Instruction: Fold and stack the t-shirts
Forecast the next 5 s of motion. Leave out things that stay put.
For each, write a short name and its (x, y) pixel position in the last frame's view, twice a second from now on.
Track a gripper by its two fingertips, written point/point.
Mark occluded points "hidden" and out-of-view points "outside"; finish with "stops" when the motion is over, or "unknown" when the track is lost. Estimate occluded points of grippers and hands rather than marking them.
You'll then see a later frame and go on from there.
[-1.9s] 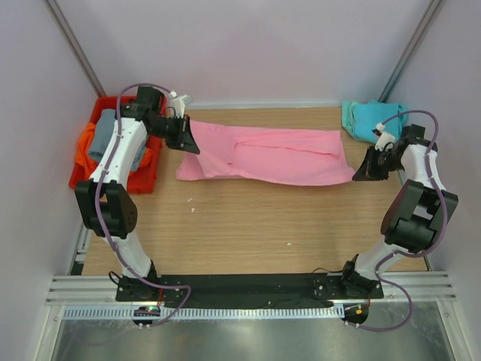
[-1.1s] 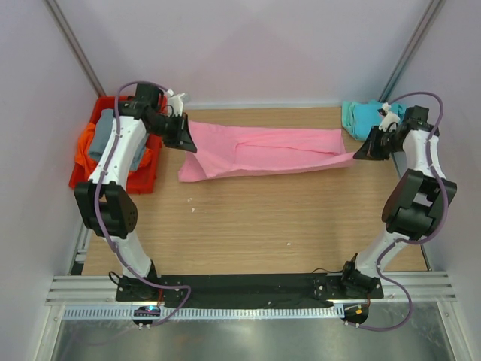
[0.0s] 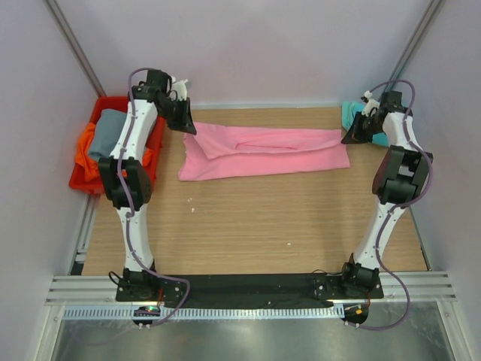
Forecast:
robot's left gripper: (196, 132)/(196, 132) (195, 135)/(195, 135) (188, 127)/(196, 126) (197, 131)/(206, 131) (208, 159)/(216, 158) (211, 156)/(218, 155) (210, 158)/(217, 157) (213, 156)/(213, 156) (214, 150)/(214, 150) (215, 141)/(216, 141) (211, 136)/(220, 137)
robot's right gripper: (342, 142)/(342, 142) (330, 140)/(330, 140) (327, 138)/(333, 140) (324, 143)/(331, 145) (319, 153)/(326, 156) (318, 155)/(325, 158) stops

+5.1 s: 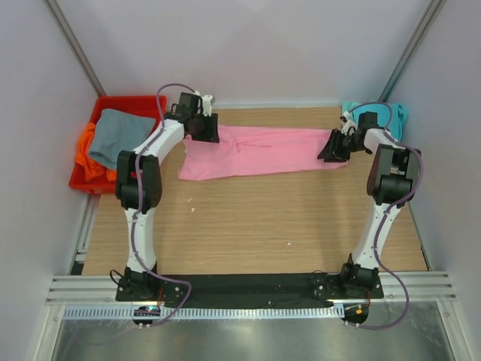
pink t-shirt: (263, 150) (263, 150) (263, 150) (263, 150) (263, 150) (263, 150) (263, 150) (263, 152) (262, 160) (261, 165) (261, 166)
robot's left gripper: (209, 140)/(219, 141) (201, 155)/(211, 157) (200, 161)/(210, 163) (202, 148)/(211, 149) (202, 142)/(212, 142) (205, 139)/(215, 140) (202, 145)/(212, 146) (199, 146)/(210, 148) (198, 141)/(209, 143) (198, 139)/(210, 141) (198, 135)/(212, 138)
robot's right gripper: (317, 158)/(323, 160) (318, 158)/(324, 160) (324, 157)/(332, 158) (325, 182)/(333, 181) (309, 194)/(315, 190) (314, 175)/(322, 169) (327, 172)/(336, 168) (331, 174)/(339, 171) (330, 184)/(337, 181) (301, 210)/(307, 205) (287, 212)/(292, 205)

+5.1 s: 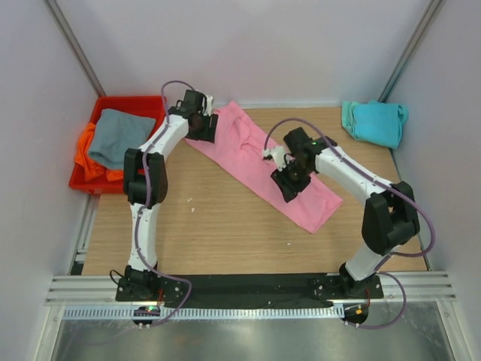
pink t-shirt: (261, 166) (261, 166) (260, 168) (254, 177) (240, 189) (231, 189) (229, 190) (234, 189) (244, 189) (248, 190) (248, 190)
robot's left gripper: (200, 139)/(215, 141) (257, 162)/(269, 168) (290, 198)/(301, 205) (270, 224)/(279, 232) (232, 225)/(241, 229) (224, 226)/(234, 231) (215, 226)/(225, 233) (221, 227)/(231, 234) (232, 231)/(241, 240) (234, 180)/(252, 196) (200, 231)/(216, 222)
robot's right gripper: (286, 201)/(293, 194) (307, 156)/(317, 155) (328, 141)/(338, 143) (331, 146)/(340, 148) (303, 147)/(310, 150) (251, 147)/(257, 148) (243, 156)/(249, 157) (257, 154)/(264, 156) (261, 154)/(267, 156) (279, 146)/(299, 147) (280, 215)/(291, 228)

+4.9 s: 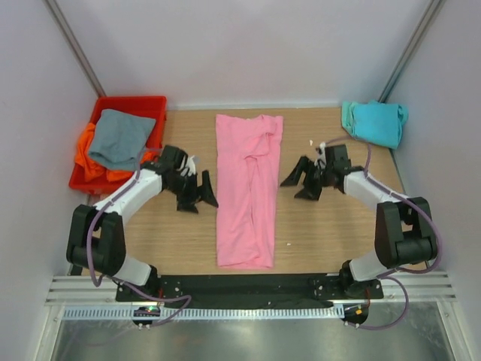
pink t-shirt: (248, 190) (248, 190) (248, 190) (248, 190) (249, 179) (251, 153) (251, 150) stops
robot's left gripper: (200, 211)/(218, 205) (204, 242)/(215, 233) (210, 248)/(219, 241) (220, 251)/(221, 250) (226, 209)/(226, 209) (232, 167)/(232, 167) (232, 149)/(232, 149) (228, 135)/(238, 131) (223, 169)/(235, 164) (221, 188)/(235, 180) (224, 188)/(237, 179)
robot's right gripper: (281, 185)/(294, 195) (275, 235)/(289, 248) (263, 247)/(278, 258) (262, 250)/(269, 255) (271, 222)/(271, 223) (272, 156)/(272, 156) (269, 144)/(269, 144) (269, 137)/(274, 138) (283, 147)/(289, 148) (284, 172)/(290, 175) (281, 180)/(288, 185)

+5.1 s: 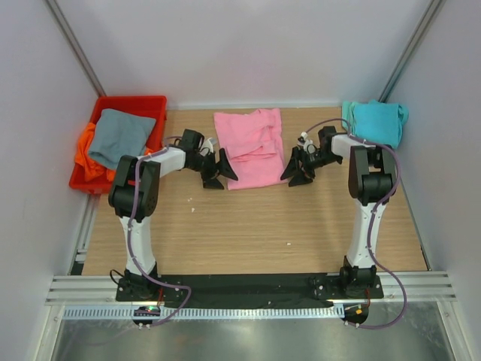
pink t-shirt: (251, 149) (251, 149) (251, 149) (250, 153) (251, 159) (248, 163) (242, 156) stops
robot's left gripper: (224, 188)/(237, 179) (227, 187)/(238, 178) (230, 188)/(236, 183) (232, 191)/(233, 191) (231, 167)/(231, 167) (222, 168)/(222, 168) (219, 134)/(221, 134) (209, 128)/(223, 125) (223, 151)/(235, 148) (232, 157)/(243, 155) (232, 158)/(243, 156)
robot's right gripper: (280, 179)/(288, 185) (277, 175)/(284, 183) (279, 177)/(283, 182) (283, 187)/(283, 187) (288, 168)/(288, 168) (279, 156)/(279, 156) (268, 130)/(273, 131) (271, 131)/(281, 132) (277, 146)/(285, 151) (272, 141)/(278, 148) (261, 144)/(266, 149)

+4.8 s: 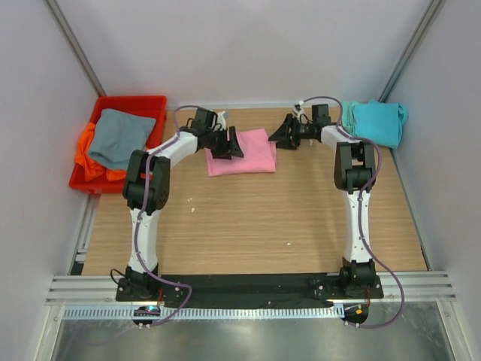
pink t-shirt: (241, 153) (239, 154) (235, 156) (237, 161) (284, 151) (332, 132) (347, 123) (370, 111) (370, 112) (368, 116) (369, 119)
robot's left gripper: (232, 158)/(243, 156) (233, 158)/(244, 156) (233, 158)/(244, 156) (230, 159)/(242, 158) (214, 142)/(225, 142) (217, 155)/(228, 155) (216, 159)/(228, 159) (216, 160)/(228, 160) (216, 161)/(228, 160) (215, 162)/(228, 162) (210, 158)/(227, 159)
robot's right gripper: (268, 141)/(273, 147) (258, 147)/(263, 151) (256, 151)/(260, 154) (257, 160)/(257, 160) (303, 138)/(303, 138) (356, 121)/(357, 121) (366, 114)/(367, 114) (389, 99)/(390, 99) (397, 99)/(398, 98) (405, 103)/(407, 103) (381, 113)/(408, 114)

